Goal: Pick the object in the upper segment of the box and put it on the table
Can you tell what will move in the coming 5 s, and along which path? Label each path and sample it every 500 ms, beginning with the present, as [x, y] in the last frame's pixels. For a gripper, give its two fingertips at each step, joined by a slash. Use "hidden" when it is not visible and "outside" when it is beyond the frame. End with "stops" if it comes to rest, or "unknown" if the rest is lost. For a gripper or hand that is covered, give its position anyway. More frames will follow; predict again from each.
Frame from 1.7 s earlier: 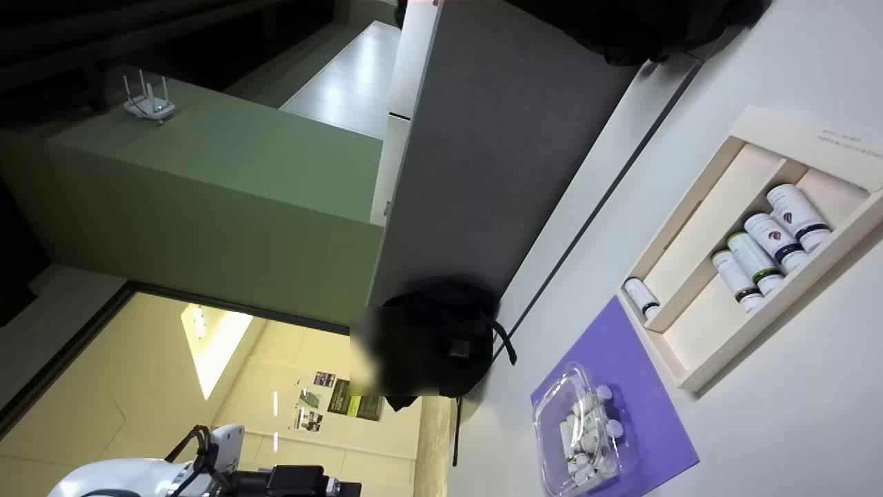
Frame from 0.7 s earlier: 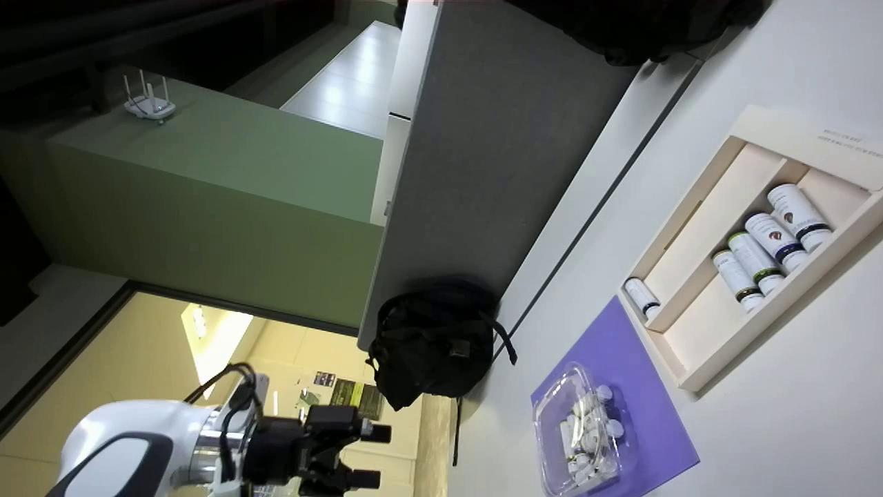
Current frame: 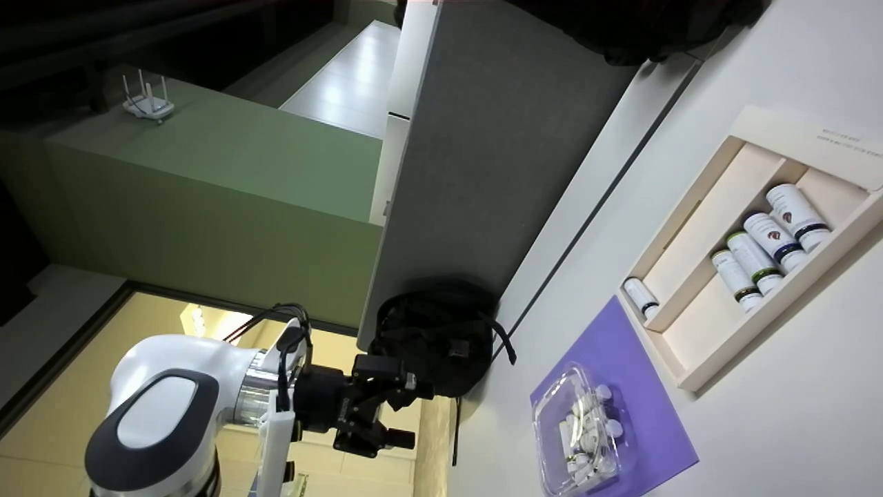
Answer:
gripper: [431, 391]/[414, 437] [433, 368]/[419, 417] [459, 271]/[442, 329] [461, 270]/[444, 327] [530, 225]/[505, 290] [618, 174]/[582, 236] [646, 267]/[606, 309] [635, 272]/[598, 313] [667, 249]/[630, 300] [673, 245]/[641, 298] [672, 255]/[641, 307]

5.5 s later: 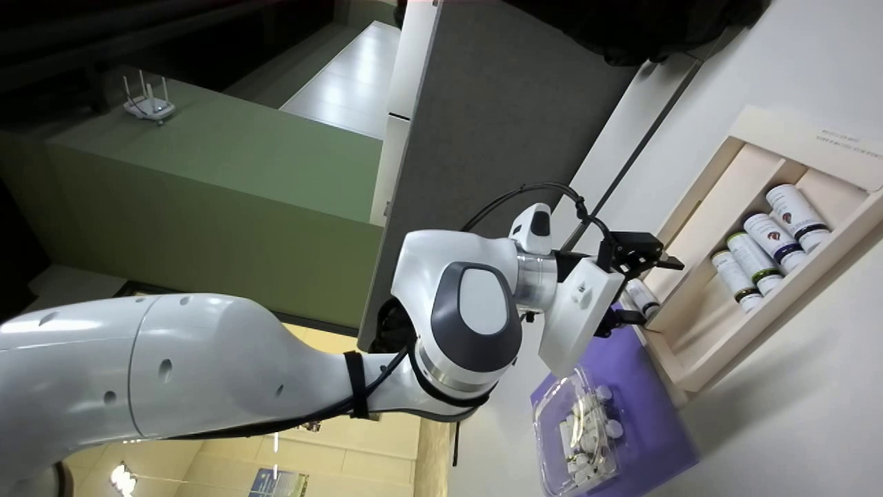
small white bottle with dark band: [642, 298] [647, 297] [650, 289] [654, 281] [658, 275] [660, 275] [661, 275] [659, 275] [657, 268] [654, 256] [649, 261]
wooden box with compartments: [751, 240] [752, 240] [755, 236] [757, 232] [757, 232] [757, 232] [757, 232] [757, 232] [756, 228] [753, 220] [752, 221]
white bottle with olive band: [738, 280] [741, 282] [742, 279] [744, 276] [744, 276] [744, 276] [744, 276] [744, 276] [738, 272] [728, 266] [725, 266]
gripper: [675, 264]/[643, 315] [684, 262]/[652, 315] [687, 267]/[667, 299] [685, 267]/[674, 286] [640, 257]/[636, 264] [628, 261]/[620, 281] [671, 205]/[652, 258] [671, 199]/[650, 265] [675, 215]/[662, 276] [667, 233]/[661, 263] [666, 237]/[658, 267]

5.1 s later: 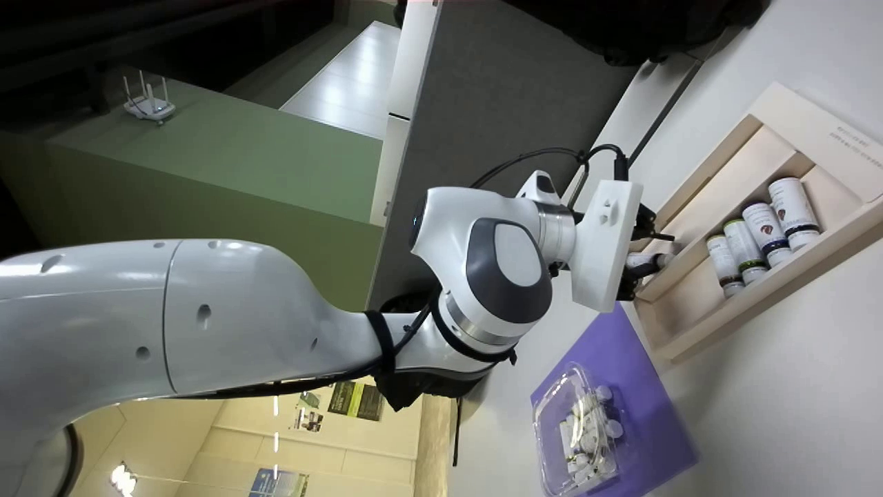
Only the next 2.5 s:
small white bottle with dark band: [648, 262] [655, 262] [645, 251] [601, 254] [590, 309] [600, 331]
gripper: [667, 235]/[658, 269] [678, 232]/[665, 277] [674, 240]/[667, 265] [618, 239]/[611, 261] [607, 313]/[596, 330] [618, 324]/[599, 349]

